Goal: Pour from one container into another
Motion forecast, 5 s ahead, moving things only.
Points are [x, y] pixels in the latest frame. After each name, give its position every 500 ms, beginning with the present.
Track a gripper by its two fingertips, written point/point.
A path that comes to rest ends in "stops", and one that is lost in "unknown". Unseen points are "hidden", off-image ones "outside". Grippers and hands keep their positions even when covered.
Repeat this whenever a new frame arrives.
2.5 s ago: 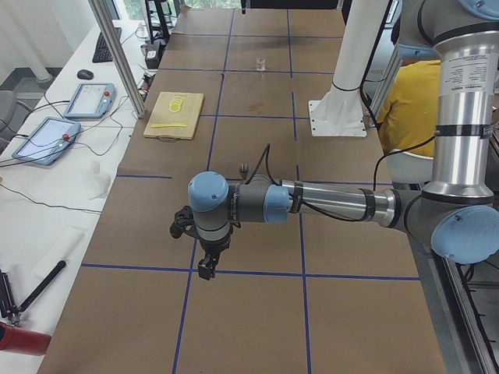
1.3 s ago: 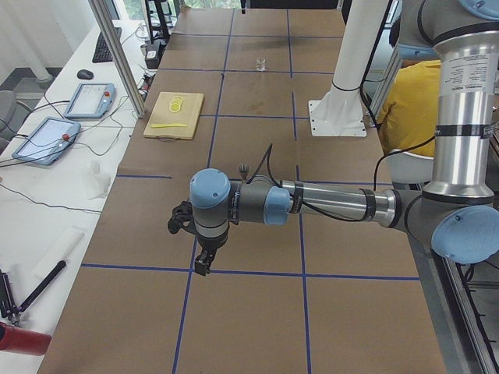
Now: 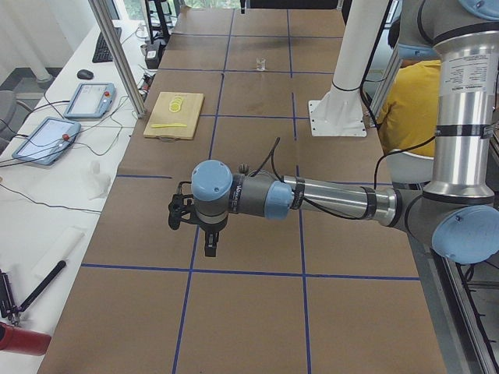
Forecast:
robot's left gripper: [212, 250]/[215, 222] [208, 231]/[214, 204] [206, 201]/[218, 178] [212, 181]/[223, 159] [220, 163]/[229, 145] [235, 170]/[237, 152] [243, 171]/[244, 153] [249, 177]/[249, 159] [250, 182]/[250, 165] [249, 185]/[249, 169] [248, 189]/[249, 173]

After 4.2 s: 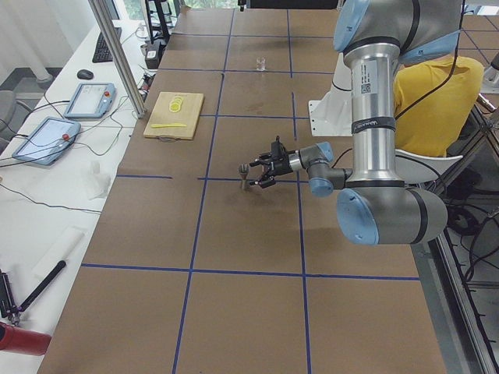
robot's left gripper: [249, 183]/[250, 167] [249, 186]/[249, 170] [247, 190]/[248, 174] [246, 191]/[246, 175] [245, 191]/[245, 176] [244, 190]/[244, 175] [242, 189]/[243, 175] stops

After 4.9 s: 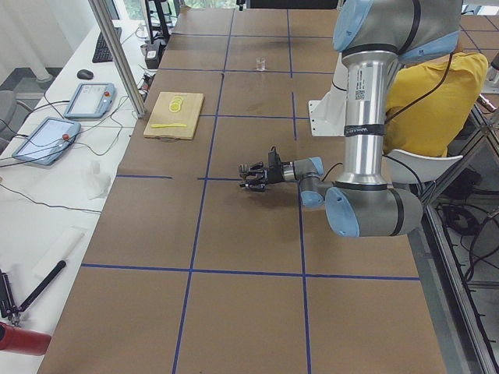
steel jigger: [244, 177] [244, 175] [243, 172] [245, 160] [247, 143] [250, 127] [253, 110] [251, 103] [249, 96] [248, 92] [247, 91]
robot's left gripper: [240, 185]/[240, 176] [239, 185]/[240, 180] [239, 177]/[239, 174] [240, 164]/[241, 160] [243, 143]/[244, 140] [246, 123]/[248, 121] [248, 111]/[251, 110] [250, 108]/[252, 106] [247, 99]/[250, 98] [243, 93]/[246, 92] [242, 92]/[245, 91]
robot's right gripper: [241, 14]/[238, 9] [241, 14]/[238, 9] [240, 14]/[238, 9] [240, 14]/[237, 8] [239, 13]/[236, 8] [237, 19]/[233, 13] [237, 31]/[233, 26] [243, 40]/[240, 37] [251, 46]/[249, 43] [254, 57]/[253, 52] [261, 58]/[261, 51]

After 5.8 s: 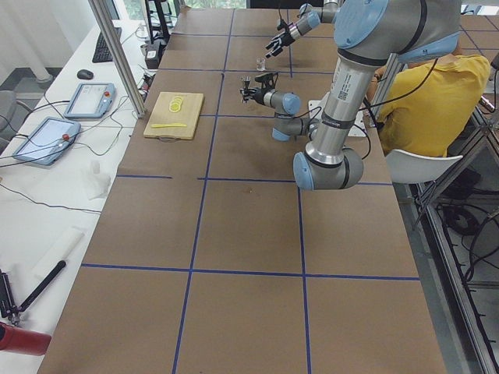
robot's right gripper: [266, 59]/[266, 51] [267, 63]/[266, 55] [266, 67]/[266, 59] [266, 70]/[266, 61] [264, 69]/[264, 61] [262, 70]/[262, 61] [261, 70]/[261, 62] stops

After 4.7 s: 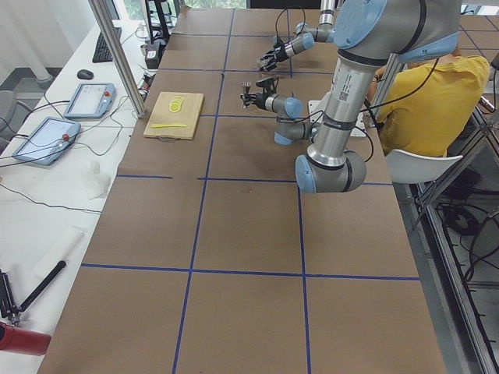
small clear glass beaker: [260, 64] [260, 64] [260, 65] [259, 63] [257, 64] [255, 67] [252, 67] [248, 66] stops
robot's right gripper: [260, 72]/[260, 63] [258, 74]/[258, 66] [257, 74]/[257, 68] [256, 71]/[255, 66] [254, 68]/[254, 64] [251, 74]/[250, 69] [248, 77]/[247, 71] [245, 75]/[244, 69] [243, 74]/[242, 67] [243, 72]/[241, 65] [243, 71]/[241, 63]

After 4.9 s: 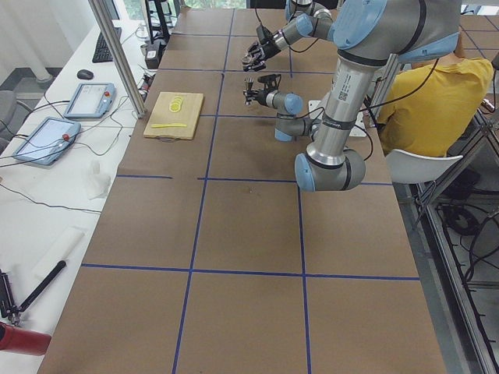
robot's right gripper: [243, 71]/[242, 63] [243, 70]/[241, 62] [244, 70]/[241, 61] [244, 70]/[241, 61] [244, 69]/[241, 60] [243, 68]/[240, 58] [243, 66]/[239, 57] [241, 65]/[237, 55] stops

